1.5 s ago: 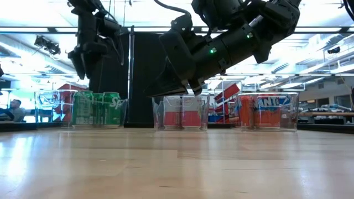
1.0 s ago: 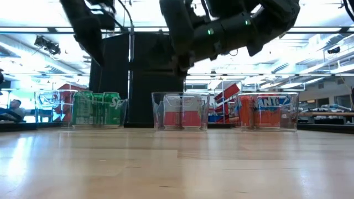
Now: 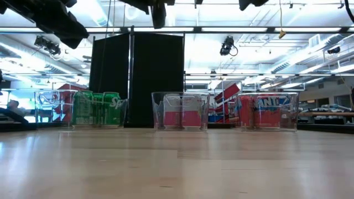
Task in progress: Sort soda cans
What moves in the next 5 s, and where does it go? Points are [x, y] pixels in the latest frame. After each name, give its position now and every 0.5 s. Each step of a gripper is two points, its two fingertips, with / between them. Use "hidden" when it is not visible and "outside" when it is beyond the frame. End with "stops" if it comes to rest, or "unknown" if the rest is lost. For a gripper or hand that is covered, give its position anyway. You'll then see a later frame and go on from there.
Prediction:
robot's left gripper: [88, 35]/[87, 35] [88, 31]/[88, 31] [90, 28]/[90, 28] [90, 29]/[90, 28] [91, 28]/[90, 27] [91, 28]/[90, 27] [90, 28]/[90, 28] [90, 28]/[90, 28] [85, 20]/[85, 20] outside [39, 15]/[39, 15]
robot's right gripper: outside outside outside outside outside outside outside outside outside outside [113, 65]/[113, 65]

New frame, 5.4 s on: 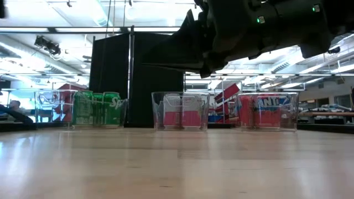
green Sprite can: hidden hidden hidden hidden hidden hidden hidden hidden [70, 50] [86, 61] [98, 80]
robot's left gripper: outside outside outside outside outside outside outside outside [34, 29]/[39, 21] [91, 46]/[99, 44] [99, 59]/[108, 60]
robot's right gripper: [141, 60]/[141, 60] [141, 60]/[141, 60] [141, 60]/[141, 60] [141, 60]/[141, 60] [142, 63]/[142, 63] [142, 65]/[142, 65] [142, 67]/[142, 67] [143, 67]/[143, 67] [143, 67]/[143, 67] [143, 70]/[143, 70] [145, 76]/[145, 76]

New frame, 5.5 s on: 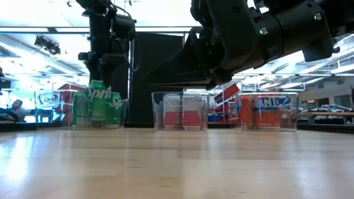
green Sprite can: [99, 101] [98, 108] stops
robot's left gripper: [98, 84]/[106, 86] [97, 91]/[105, 94] [98, 87]/[106, 91] [97, 73]/[101, 76] [81, 52]/[81, 52] [1, 13]/[0, 11] outside outside outside outside outside
robot's right gripper: [147, 81]/[147, 81] [147, 81]/[147, 81] [147, 81]/[147, 81] [148, 84]/[148, 84] [147, 86]/[147, 86] [147, 86]/[147, 86] [148, 87]/[148, 87] [148, 88]/[148, 88] stops

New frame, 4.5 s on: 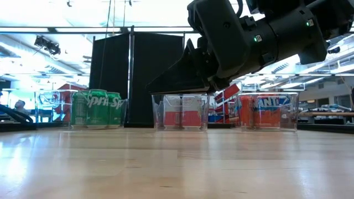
pink and white can: hidden hidden hidden [79, 93] [139, 99] [139, 100] [139, 101] [139, 101] [139, 101] [140, 96] [141, 76]
robot's left gripper: outside outside outside [82, 75]/[58, 71] [135, 85]/[125, 80] [140, 86]/[128, 76] [110, 81]/[93, 74] [92, 71]/[91, 71] [98, 44]/[97, 44] [94, 53]/[93, 53] [98, 47]/[98, 47]
robot's right gripper: [149, 90]/[149, 90] [149, 89]/[149, 90] [149, 88]/[149, 88] [168, 60]/[168, 61] [206, 51]/[206, 52] [207, 54]/[207, 55] [192, 46]/[194, 49] [172, 34]/[176, 42] [137, 47]/[151, 58] [125, 72]/[144, 78] [126, 68]/[143, 74]

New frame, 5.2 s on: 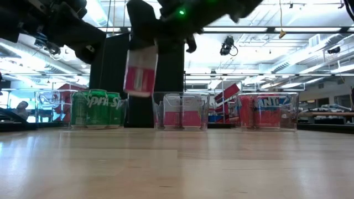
pink and white can: [142, 67] [166, 72] [168, 97] [170, 110] stops
robot's left gripper: [103, 35]/[103, 35] [96, 27]/[96, 27] [96, 28]/[95, 28] [99, 40]/[99, 40] [100, 39]/[99, 38] [102, 17]/[101, 17] [62, 30]/[62, 30] outside outside outside outside
robot's right gripper: [130, 49]/[148, 54] [157, 58]/[173, 60] [161, 87]/[177, 87] [162, 97]/[177, 98] [159, 95]/[177, 95] [149, 74]/[164, 75] [137, 68]/[138, 68] [133, 68]/[133, 68] [130, 63]/[130, 63] [129, 60]/[129, 60] [129, 59]/[129, 59]

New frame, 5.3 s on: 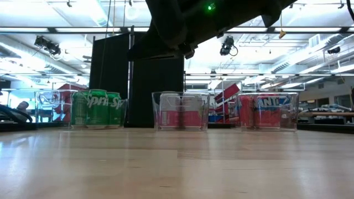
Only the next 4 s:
orange Fanta can: hidden hidden hidden [26, 90] [133, 94] [167, 101] [174, 102] stops
robot's left gripper: outside outside outside [35, 85]/[7, 77] [129, 89]/[123, 84] [160, 105]/[157, 97] [170, 97]/[168, 86] [170, 96]/[166, 83] [171, 93]/[165, 85]
robot's right gripper: [128, 58]/[128, 58] [127, 57]/[127, 57] [126, 52]/[127, 52] [174, 26]/[174, 26] [207, 62]/[207, 62] [212, 89]/[212, 89] [203, 87]/[203, 87] [193, 73]/[194, 73] [190, 68]/[196, 74]

